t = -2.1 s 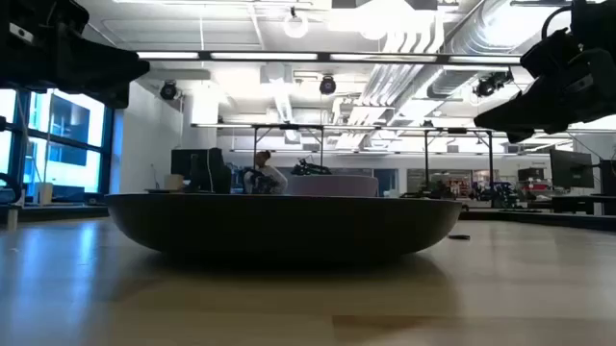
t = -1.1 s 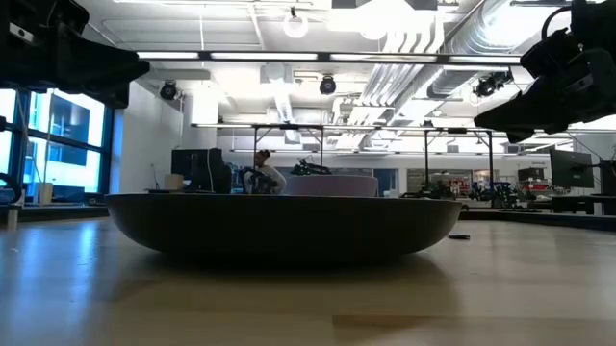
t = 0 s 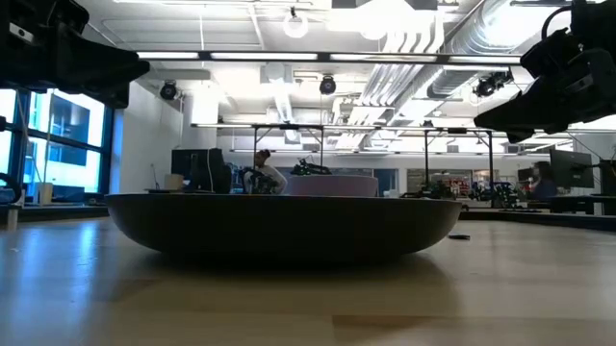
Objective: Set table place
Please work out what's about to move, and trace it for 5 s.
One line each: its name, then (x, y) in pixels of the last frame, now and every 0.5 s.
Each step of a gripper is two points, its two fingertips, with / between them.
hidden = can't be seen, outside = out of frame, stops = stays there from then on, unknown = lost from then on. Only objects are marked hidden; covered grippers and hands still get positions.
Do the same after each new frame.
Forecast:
robot's left gripper: (148, 65)/(139, 58) (148, 65)/(138, 58) (148, 65)/(139, 58) (148, 65)/(139, 58) (148, 65)/(139, 58) (148, 65)/(139, 58) (148, 65)/(138, 58) (148, 64)/(139, 59) (139, 28)/(127, 11) (137, 19)/(126, 1) (138, 21)/(128, 2)

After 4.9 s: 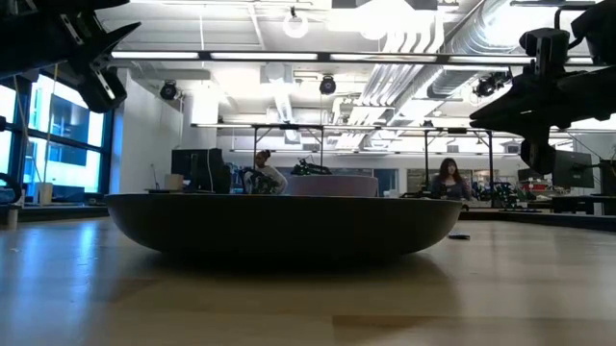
robot's left gripper: (137, 20)/(128, 2) (138, 22)/(129, 4) (138, 54)/(129, 37) (149, 72)/(144, 57) (150, 74)/(144, 58) (150, 74)/(145, 58) (148, 72)/(143, 56) (150, 77)/(145, 61) stops
robot's right gripper: (468, 120)/(469, 125) (471, 121)/(471, 125) (469, 112)/(468, 115) (473, 121)/(473, 125) (469, 99)/(468, 104) (467, 79)/(464, 94) (467, 78)/(464, 94) (467, 80)/(464, 96) (464, 83)/(462, 99) (466, 55)/(462, 71) (460, 63)/(457, 79)

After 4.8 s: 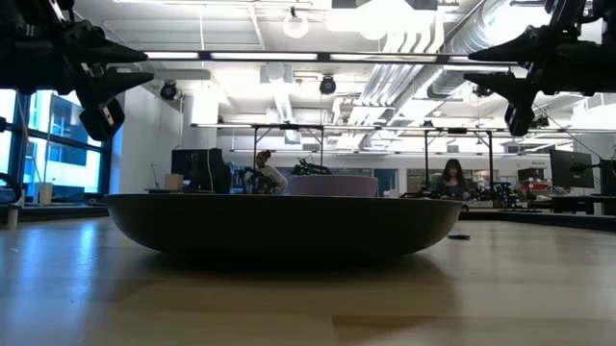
robot's right gripper: (465, 60)/(462, 76) (433, 41)/(432, 57) (389, 92)/(395, 101) (369, 105)/(375, 110) (359, 122)/(371, 128) (367, 136)/(382, 142) (364, 164)/(379, 169) (363, 169)/(378, 173) (357, 173)/(372, 178) (355, 180)/(370, 185) (357, 181)/(368, 185)

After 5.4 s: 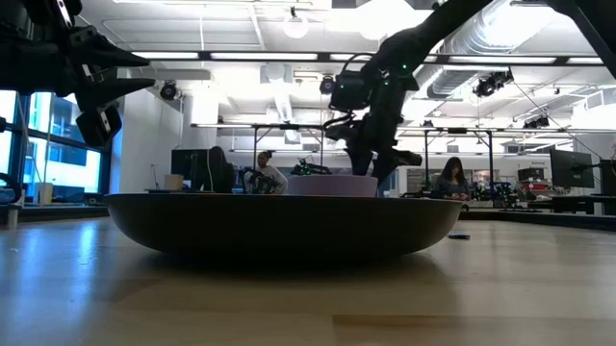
lavender bowl: (330, 205) (329, 203) (330, 194) (332, 178) (332, 165) (331, 154) (333, 133) (335, 101) (327, 77) (318, 62) (310, 49)
robot's right gripper: (356, 190)/(367, 194) (363, 192)/(363, 192) (362, 187)/(362, 187) (368, 176)/(368, 176) (368, 167)/(368, 167) (366, 165)/(366, 165) (366, 143)/(366, 143) (373, 119)/(373, 119) (366, 106)/(366, 106) (363, 97)/(363, 97) (363, 86)/(363, 86)

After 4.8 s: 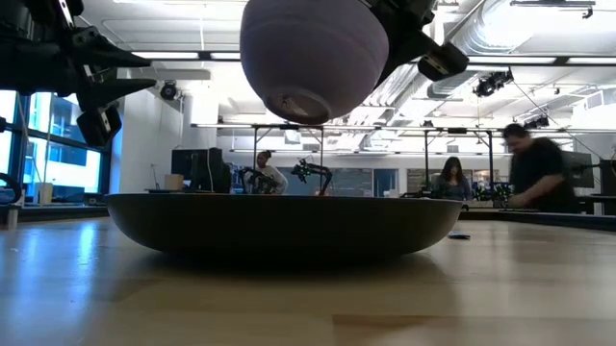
lavender bowl: (314, 55) (307, 41) (303, 38) (287, 68) (289, 83) (301, 91) (285, 118) (284, 140) (286, 158) (286, 164) (287, 165)
robot's right gripper: (365, 91)/(365, 91) (362, 80)/(362, 80) (366, 74)/(366, 74) (353, 111)/(353, 111) (360, 120)/(360, 120) (374, 125)/(374, 125) (359, 143)/(359, 143) (360, 147)/(360, 147) (363, 159)/(363, 159) stops

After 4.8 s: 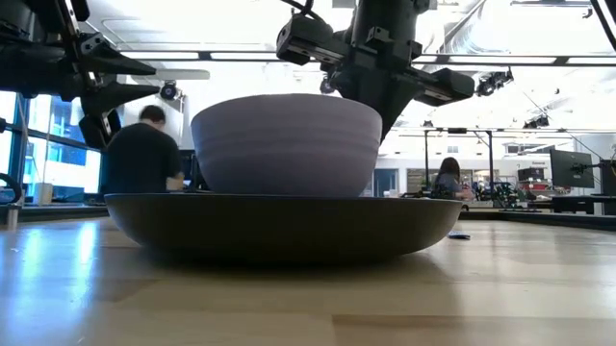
lavender bowl: (286, 164) (287, 165) (290, 167) (293, 174) (284, 173) (286, 177) (285, 179) stops
robot's right gripper: (363, 160)/(363, 160) (362, 160)/(362, 160) (365, 159)/(365, 159) (361, 182)/(361, 182) (371, 172)/(371, 172) (363, 168)/(363, 168) (361, 167)/(361, 167) (356, 166)/(365, 168) (354, 165)/(363, 168) (354, 165)/(369, 169) (347, 164)/(375, 170)

